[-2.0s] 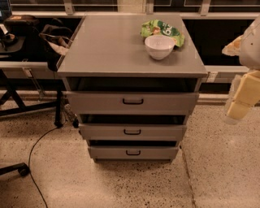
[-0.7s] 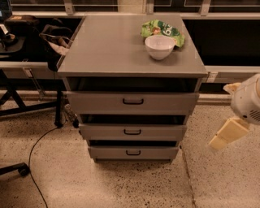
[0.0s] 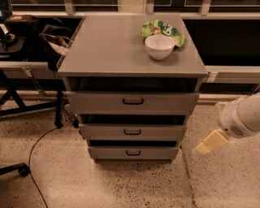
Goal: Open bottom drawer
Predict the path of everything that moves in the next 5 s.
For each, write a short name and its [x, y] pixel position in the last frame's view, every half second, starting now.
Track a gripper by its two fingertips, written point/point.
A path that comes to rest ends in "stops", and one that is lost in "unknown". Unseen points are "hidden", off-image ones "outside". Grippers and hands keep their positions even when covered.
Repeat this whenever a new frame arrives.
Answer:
robot gripper with yellow fingers: [195, 152]/[216, 105] [192, 158]/[211, 116] [189, 162]/[204, 123] [188, 166]/[204, 126] [184, 175]/[205, 134] [177, 175]/[195, 140] [170, 175]/[185, 146] [170, 176]/[185, 147] [167, 176]/[181, 147] [166, 168]/[174, 152] [166, 159]/[167, 156]

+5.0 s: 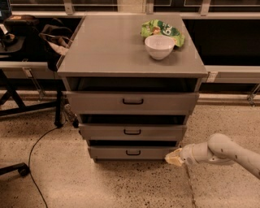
robot gripper with yellow fingers: [166, 159]/[167, 156] [165, 158]/[166, 155] [164, 155]/[165, 152] [163, 149]/[164, 147] [163, 148]/[164, 145] [162, 148]/[163, 146] [161, 149]/[163, 147] [160, 148]/[162, 146] [159, 147]/[161, 145] [158, 146]/[160, 144] [158, 144]/[160, 142]

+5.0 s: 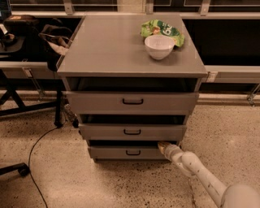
gray drawer with black handle: [133, 150] [133, 150] [133, 150] [133, 150] [133, 150] [133, 151] [133, 152] [133, 153] [133, 155] stops
robot gripper with yellow fingers: [158, 144]/[160, 142] [157, 143]/[159, 141] [156, 141]/[158, 139] [155, 141]/[157, 139] [154, 141]/[156, 139] [154, 142]/[156, 140] [155, 145]/[156, 143] [157, 149]/[159, 147] [158, 152]/[159, 151] [157, 153]/[158, 151] [156, 154]/[158, 152]

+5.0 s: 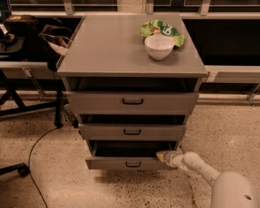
gray drawer with black handle: [133, 156] [133, 157] [133, 159] [133, 160] [133, 160] [133, 162] [133, 165] [133, 166] [133, 168] stops
robot gripper with yellow fingers: [156, 154]/[158, 152] [158, 156]/[159, 154] [159, 159]/[160, 157] [159, 161]/[160, 159] [157, 161]/[158, 160] [156, 166]/[158, 164] [156, 171]/[158, 169] [157, 173]/[158, 171] [157, 176]/[158, 173] [155, 179]/[157, 177] [155, 180]/[157, 178]

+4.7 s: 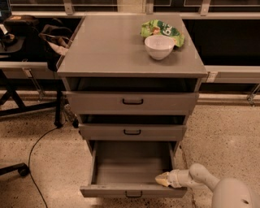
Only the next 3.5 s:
robot gripper with yellow fingers: [155, 180]/[156, 178] [155, 180]/[157, 178] [157, 180]/[158, 178] [160, 179]/[161, 177] [164, 177]/[165, 175] [163, 182]/[169, 172] [162, 187]/[174, 169] [161, 191]/[177, 167]

